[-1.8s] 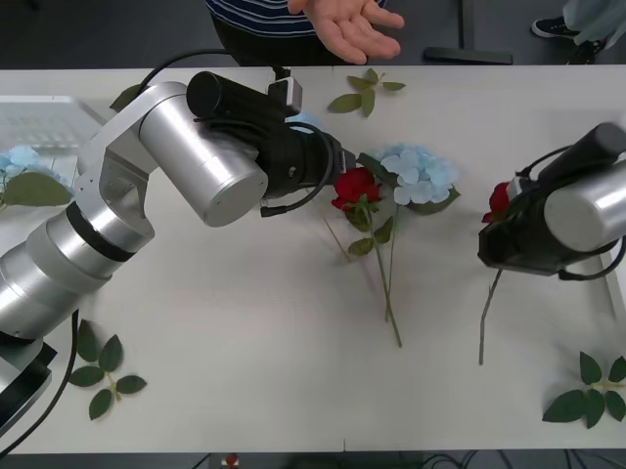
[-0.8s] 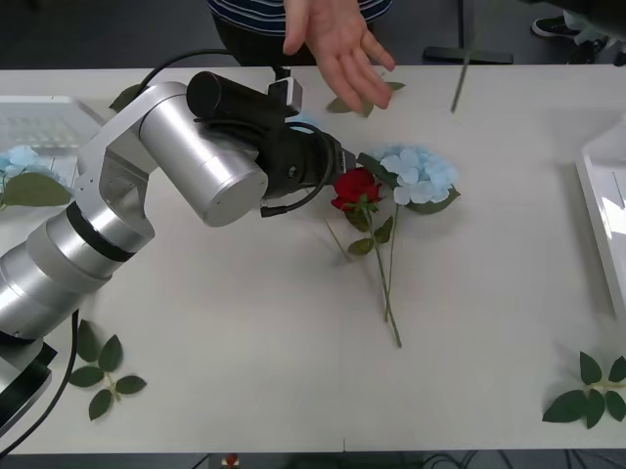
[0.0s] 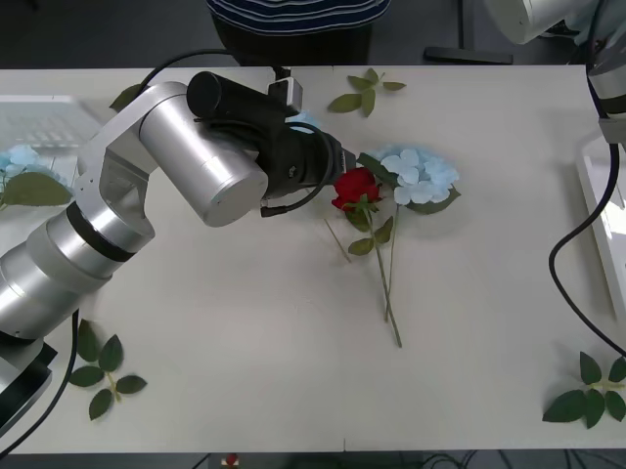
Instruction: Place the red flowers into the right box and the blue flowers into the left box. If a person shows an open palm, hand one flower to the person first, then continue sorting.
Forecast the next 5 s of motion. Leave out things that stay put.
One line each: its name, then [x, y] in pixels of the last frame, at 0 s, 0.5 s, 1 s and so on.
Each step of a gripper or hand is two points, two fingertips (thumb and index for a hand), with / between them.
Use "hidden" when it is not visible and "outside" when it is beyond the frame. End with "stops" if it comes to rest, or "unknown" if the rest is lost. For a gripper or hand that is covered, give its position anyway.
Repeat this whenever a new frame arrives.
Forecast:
right gripper: outside outside outside outside [398, 50]/[421, 54] [418, 205]/[445, 207] [394, 232]/[430, 234] [376, 233]/[415, 236] [379, 233]/[408, 236] [383, 233]/[401, 235] [391, 231]/[398, 232]
human hand: outside outside outside outside [244, 38]/[312, 99] [251, 41]/[319, 100] [250, 46]/[318, 104] [261, 54]/[325, 110] [254, 54]/[322, 108] [247, 55]/[318, 106] [243, 54]/[312, 105]

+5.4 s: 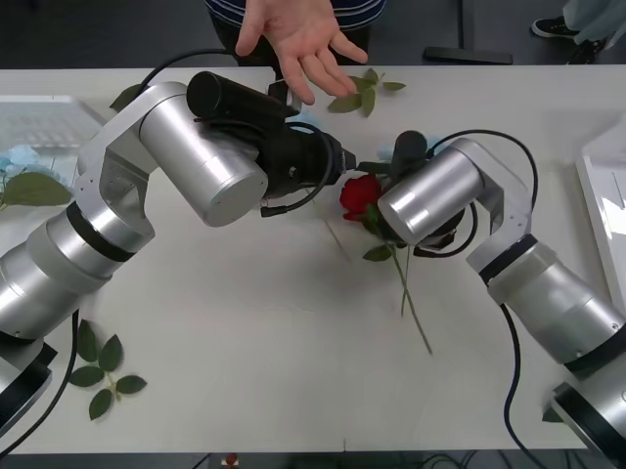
red rose: [384, 243] [444, 202] [456, 169] [450, 146] [441, 152] [430, 185] [419, 218] [417, 225] stops
blue hydrangea: [412, 195] [467, 117] [481, 75] [479, 54] [472, 68] [465, 122] [458, 175] [457, 186] stops
right gripper: [404, 227]/[411, 228] [460, 160]/[468, 161] [476, 114]/[484, 116] [472, 86]/[480, 88] [461, 80]/[476, 83] [450, 89]/[482, 94] [439, 99]/[488, 105] [466, 165]/[510, 172] [482, 227]/[522, 232] [455, 228]/[495, 232] [433, 214]/[472, 218]
human hand: [243, 53]/[310, 102] [245, 54]/[312, 102] [247, 55]/[314, 102] [249, 54]/[316, 102] [249, 51]/[316, 99] [247, 48]/[314, 96] [244, 45]/[312, 93] [241, 41]/[309, 90] [240, 37]/[308, 86] [242, 35]/[310, 84] [243, 33]/[311, 82]

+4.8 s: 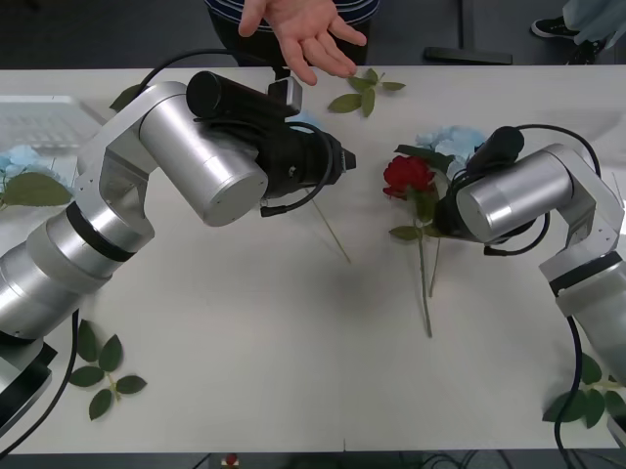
blue hydrangea: [457, 186] [457, 186] [458, 186] [463, 172] [472, 139] [543, 54] [468, 20] hidden hidden hidden hidden
right gripper: [434, 218]/[473, 223] [432, 207]/[469, 212] [443, 207]/[462, 210] [455, 195]/[462, 196] [467, 164]/[473, 165] [534, 51]/[542, 53] outside outside outside outside outside
human hand: [245, 34]/[313, 83] [241, 31]/[309, 80] [241, 31]/[310, 80] [253, 28]/[314, 82] [281, 20]/[324, 87] [290, 68]/[352, 118] [326, 60]/[377, 111] outside outside outside outside

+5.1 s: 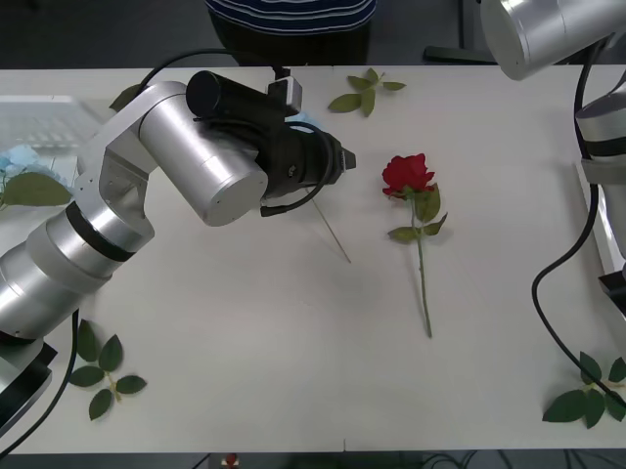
red rose: [417, 225] [417, 225] [417, 225] [417, 225] [417, 225] [414, 224] [414, 225] [451, 196] [486, 116] [445, 34] hidden
right gripper: outside [423, 35]/[426, 54] [465, 237]/[491, 233] [418, 259]/[451, 257] [393, 244]/[432, 246] [395, 238]/[423, 241] [412, 243]/[420, 244] [455, 205]/[463, 205] [511, 149]/[518, 149] outside outside
human hand: outside [284, 0]/[335, 69] [225, 36]/[297, 107] [240, 29]/[316, 98] [270, 17]/[351, 79] [291, 39]/[371, 94] [240, 50]/[324, 135] [202, 51]/[298, 160] [259, 67]/[337, 140] [297, 64]/[352, 107] [331, 35]/[366, 59]

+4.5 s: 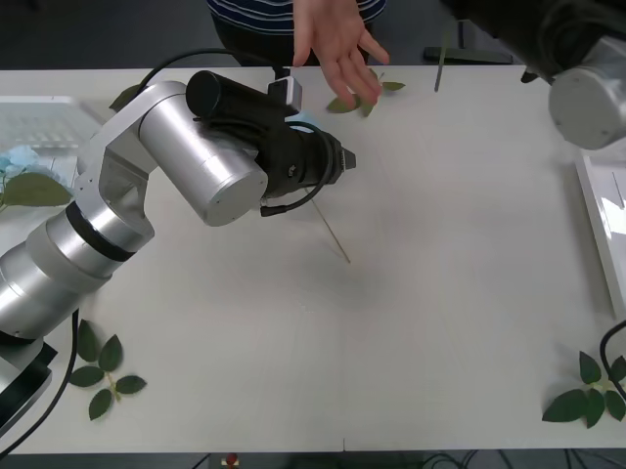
left gripper: [354, 156]/[352, 167] [354, 156]/[352, 167] [354, 156]/[352, 167] [354, 156]/[352, 167] [354, 156]/[352, 167] [354, 156]/[352, 167] [354, 156]/[352, 167] [355, 157]/[353, 168] [355, 161]/[347, 170] [347, 176]/[322, 185] [334, 192]/[296, 202]
right gripper: outside outside outside outside outside outside [419, 85]/[426, 56] [440, 187]/[454, 169] [457, 262]/[476, 254] stops
human hand: [297, 64]/[352, 107] [331, 35]/[366, 59] [365, 6]/[380, 12] outside outside outside [259, 0]/[304, 52] [256, 0]/[302, 52] [256, 0]/[300, 47] [261, 0]/[309, 43] [253, 1]/[320, 58]

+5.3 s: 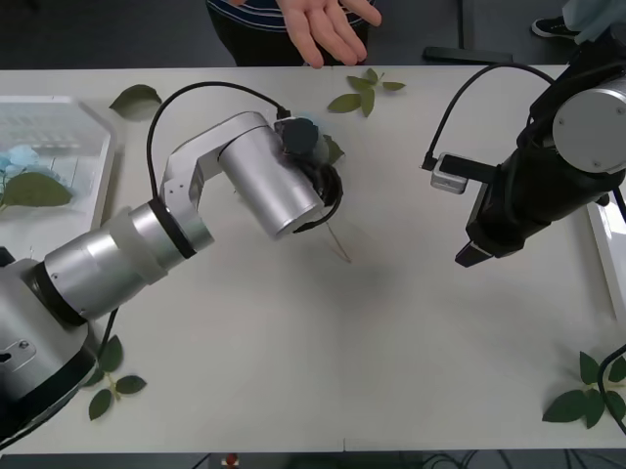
blue hydrangea: [294, 169] [296, 172] [300, 176] [303, 177] [305, 174] [303, 155] [301, 137] [312, 97] [326, 52] [335, 24] hidden
left gripper: [333, 191]/[291, 203] [330, 192]/[289, 206] [327, 196]/[294, 208] [320, 199]/[301, 205] [312, 199]/[305, 201] [302, 189]/[295, 189] [292, 178]/[286, 177] [305, 121]/[298, 121] [322, 53]/[315, 55] [333, 12]/[326, 15] outside
human hand: [236, 2]/[318, 65] [249, 0]/[310, 56] outside outside [196, 3]/[272, 65] outside outside outside outside [224, 14]/[293, 54] outside

